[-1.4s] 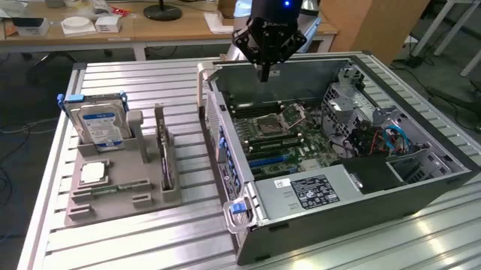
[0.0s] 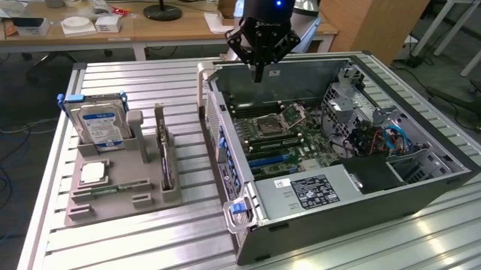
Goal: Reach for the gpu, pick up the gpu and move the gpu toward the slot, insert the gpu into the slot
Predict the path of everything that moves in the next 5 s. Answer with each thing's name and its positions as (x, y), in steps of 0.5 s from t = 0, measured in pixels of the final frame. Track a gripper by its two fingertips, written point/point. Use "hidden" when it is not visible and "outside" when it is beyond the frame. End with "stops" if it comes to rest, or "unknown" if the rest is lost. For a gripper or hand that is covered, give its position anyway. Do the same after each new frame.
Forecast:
gripper: (255, 80)/(255, 80) (252, 81)/(252, 81) (249, 81)/(249, 81) (246, 81)/(246, 81) (244, 82)/(243, 82) (241, 82)/(241, 82) (238, 82)/(238, 82) (236, 82)/(236, 82) (233, 83)/(233, 83) (230, 83)/(229, 83) (226, 83)/(226, 83)

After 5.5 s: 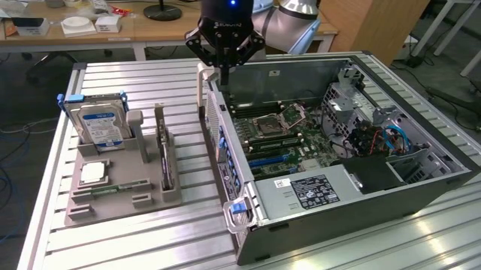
gripper: (223, 84)/(223, 84) (219, 84)/(219, 84) (216, 84)/(216, 84) (212, 85)/(212, 85) (208, 85)/(208, 85) (203, 86)/(203, 86) (198, 86)/(197, 86) (192, 87)/(191, 87) (185, 87)/(185, 87) (177, 88)/(177, 88) (169, 89)/(169, 89)

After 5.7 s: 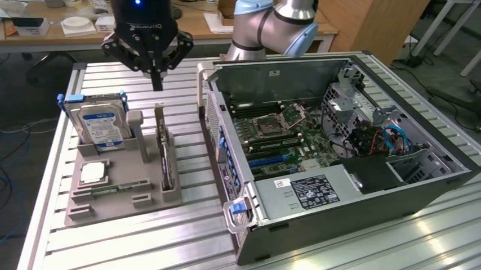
gripper: (158, 90)/(158, 90) (154, 91)/(154, 91) (154, 91)/(154, 91) (154, 91)/(154, 91) (157, 90)/(151, 91) (161, 90)/(146, 91) (162, 90)/(142, 91) (161, 90)/(142, 92) (162, 94)/(142, 96) (162, 98)/(143, 101) (163, 103)/(143, 106)

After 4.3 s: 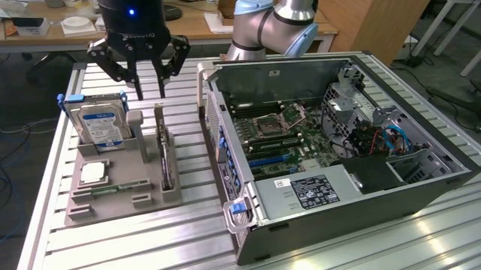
gripper: (162, 96)/(142, 99) (163, 101)/(143, 104) (163, 105)/(144, 108) (164, 110)/(145, 113) (165, 116)/(146, 119) (166, 122)/(147, 125) (166, 125)/(147, 129) (167, 128)/(148, 131) (167, 131)/(149, 134) (168, 134)/(150, 137) (168, 137)/(150, 140)

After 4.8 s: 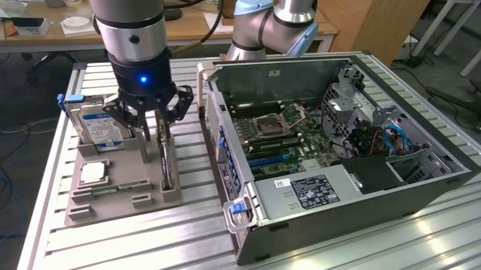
gripper: (168, 136)/(150, 139) (169, 139)/(151, 142) (169, 142)/(152, 145) (169, 145)/(152, 148) (170, 147)/(153, 150) (172, 148)/(151, 152) (172, 150)/(152, 154) (173, 153)/(153, 157) stops

